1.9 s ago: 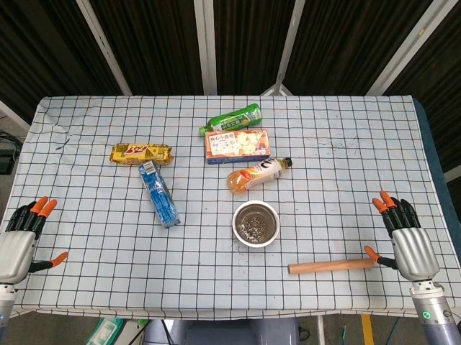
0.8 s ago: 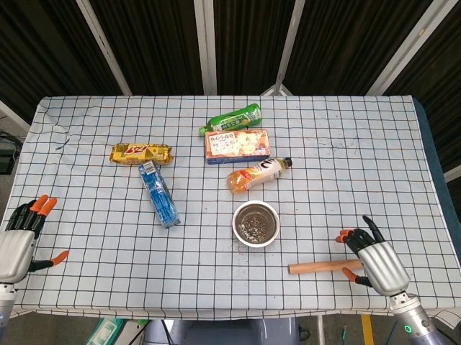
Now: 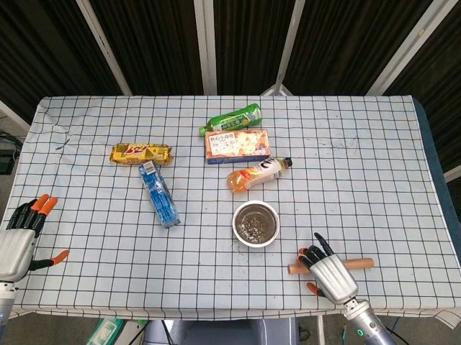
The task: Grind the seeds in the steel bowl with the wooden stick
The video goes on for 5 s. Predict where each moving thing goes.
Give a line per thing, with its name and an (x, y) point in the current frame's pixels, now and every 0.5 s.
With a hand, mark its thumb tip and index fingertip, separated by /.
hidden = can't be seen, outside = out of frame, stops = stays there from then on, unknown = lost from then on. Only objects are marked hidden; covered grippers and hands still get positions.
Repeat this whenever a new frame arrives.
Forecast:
wooden stick: (331, 266) (331, 266) (331, 266) (331, 265) (331, 264) (333, 263) (335, 262) (332, 264) (332, 258) (339, 230) (342, 201)
right robot hand: (308, 284)/(299, 258) (300, 282)/(292, 259) (295, 276)/(289, 259) (293, 273)/(288, 259) (294, 271)/(289, 258) (296, 270)/(291, 257) (299, 269)/(293, 256) (296, 268)/(290, 257) (298, 259)/(293, 248) (317, 222)/(316, 207) (349, 186)/(349, 172)

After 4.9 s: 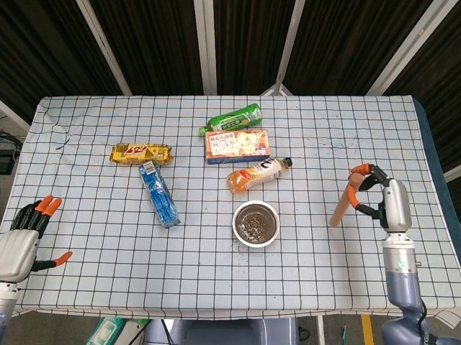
wooden stick: (344, 201) (330, 198) (308, 199) (281, 207) (269, 212) (267, 216) (267, 217) (268, 213) (267, 217) stops
right robot hand: (350, 186)/(351, 171) (342, 186)/(340, 174) (324, 191)/(320, 179) (294, 200)/(290, 188) (277, 206)/(274, 195) (273, 212)/(270, 200) (272, 212)/(269, 201) (273, 210)/(270, 198) (271, 213)/(268, 201) (270, 214)/(268, 202) (269, 217)/(267, 206)

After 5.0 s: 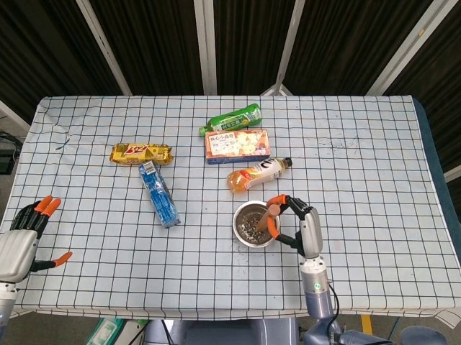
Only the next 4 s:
wooden stick: (267, 220) (267, 214) (321, 210) (370, 208) (386, 218) (383, 226) (372, 235) (362, 243) (362, 244)
right robot hand: (269, 217)/(267, 206) (272, 212)/(269, 200) (320, 209)/(318, 195) (361, 207)/(359, 192) (365, 213)/(364, 201) (364, 218)/(365, 206) (364, 222)/(362, 204) (367, 233)/(367, 202) (375, 245)/(382, 198)

